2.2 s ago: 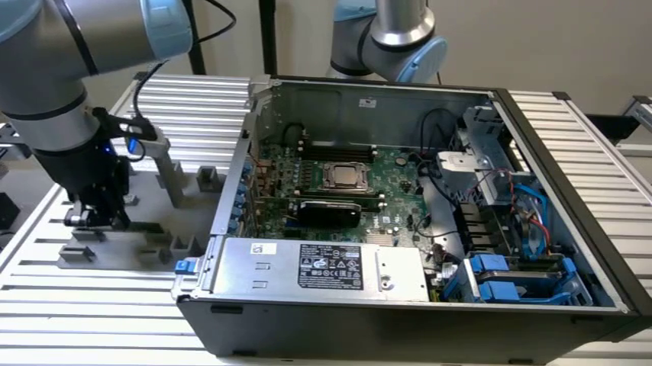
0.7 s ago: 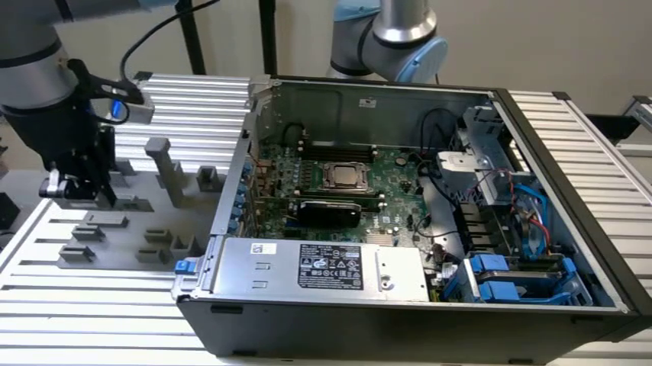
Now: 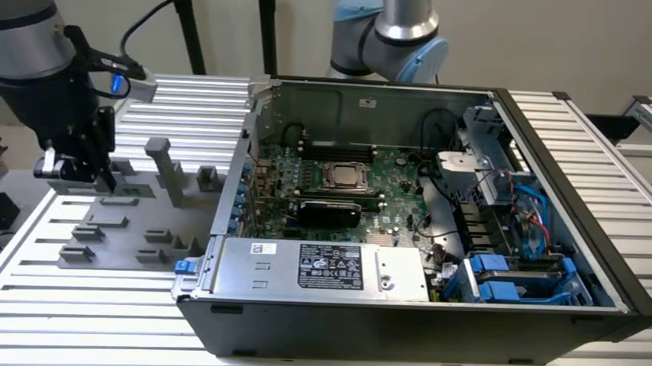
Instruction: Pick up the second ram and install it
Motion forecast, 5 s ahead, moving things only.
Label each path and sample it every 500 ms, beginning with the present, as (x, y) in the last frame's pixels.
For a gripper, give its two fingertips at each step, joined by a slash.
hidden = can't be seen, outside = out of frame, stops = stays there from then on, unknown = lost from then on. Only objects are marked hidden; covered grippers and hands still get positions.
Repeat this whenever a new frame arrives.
green RAM stick: (103, 189) (112, 178) (123, 165) (136, 151) (149, 141) (166, 130) (186, 129) (205, 129) (224, 130) (244, 132) (265, 136)
gripper: (109, 189)/(109, 189) (118, 178)/(118, 178) (129, 166)/(129, 166) (142, 153)/(142, 153) (155, 139)/(155, 139) (170, 129)/(170, 129) (190, 127)/(190, 127) (211, 128)/(211, 128) (231, 128)/(231, 128) (252, 130)/(252, 130) (272, 134)/(272, 134)

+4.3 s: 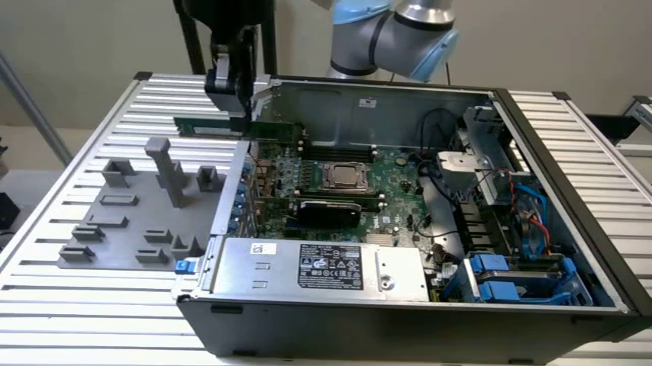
green RAM stick: (235, 130) (256, 134) (277, 138) (298, 142) (313, 144) (323, 144) (334, 144) (344, 144) stops
gripper: (244, 129)/(244, 129) (264, 133)/(264, 133) (284, 137)/(284, 137) (303, 141)/(303, 141) (322, 145)/(322, 145) (340, 147)/(340, 147) (353, 147)/(353, 147) stops

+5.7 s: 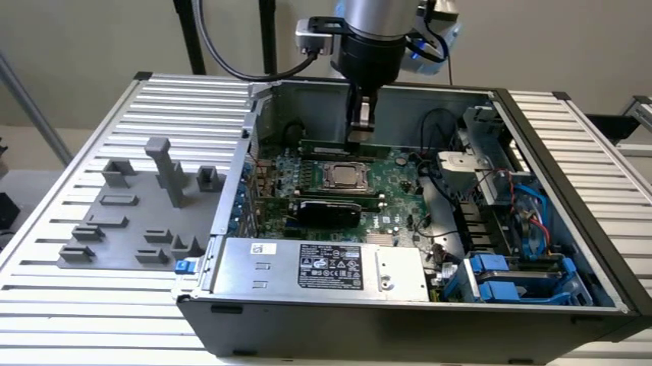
green RAM stick: (344, 149) (345, 150) (346, 151) (346, 153) (346, 153) (346, 155) (345, 157) (344, 160) (342, 164) (341, 169) (340, 173)
gripper: (351, 149)/(351, 149) (353, 152)/(353, 152) (353, 153)/(353, 153) (353, 153)/(353, 153) (353, 153)/(353, 153) (352, 155)/(352, 155) (351, 157)/(351, 157) (350, 160)/(350, 160) (349, 163)/(349, 163) (347, 167)/(347, 167) (347, 171)/(347, 171)

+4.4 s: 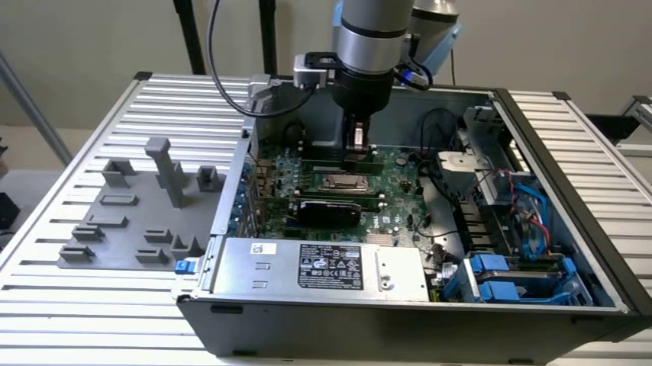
green RAM stick: (341, 168) (341, 172) (340, 176) (339, 180) (340, 183) (340, 185) stops
gripper: (348, 167)/(348, 167) (347, 171)/(347, 171) (346, 175)/(346, 175) (346, 179)/(346, 179) (346, 180)/(346, 180) (346, 183)/(346, 183) stops

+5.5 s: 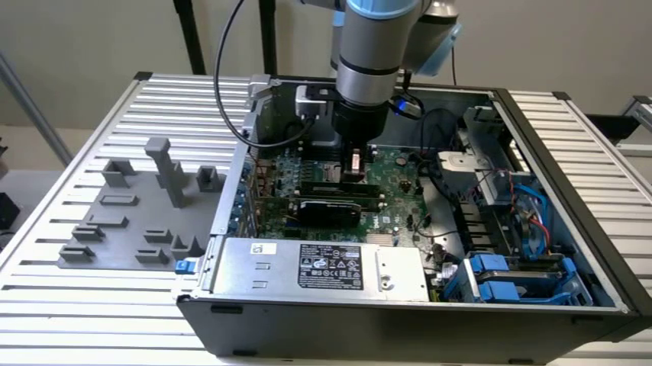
gripper: (345, 188)/(345, 188) (346, 188)/(346, 188) (346, 188)/(346, 188) (346, 189)/(346, 189) (346, 189)/(346, 189) (346, 189)/(346, 189) (346, 189)/(346, 189) (346, 189)/(346, 189) (346, 168)/(347, 203) stops

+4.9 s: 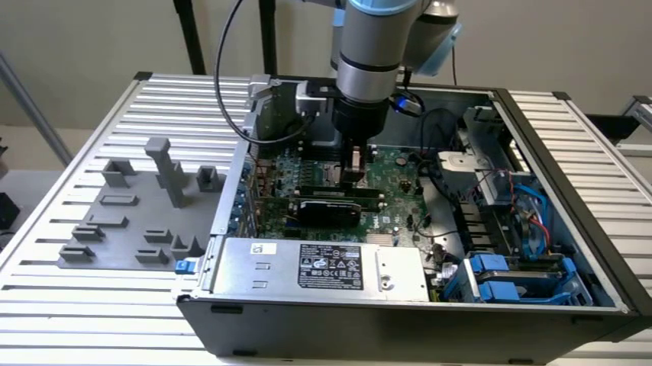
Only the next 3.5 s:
gripper: (346, 164)/(348, 200) (344, 182)/(345, 184) (344, 183)/(344, 183) (344, 183)/(344, 183) (344, 183)/(344, 183) (344, 185)/(344, 185) stops

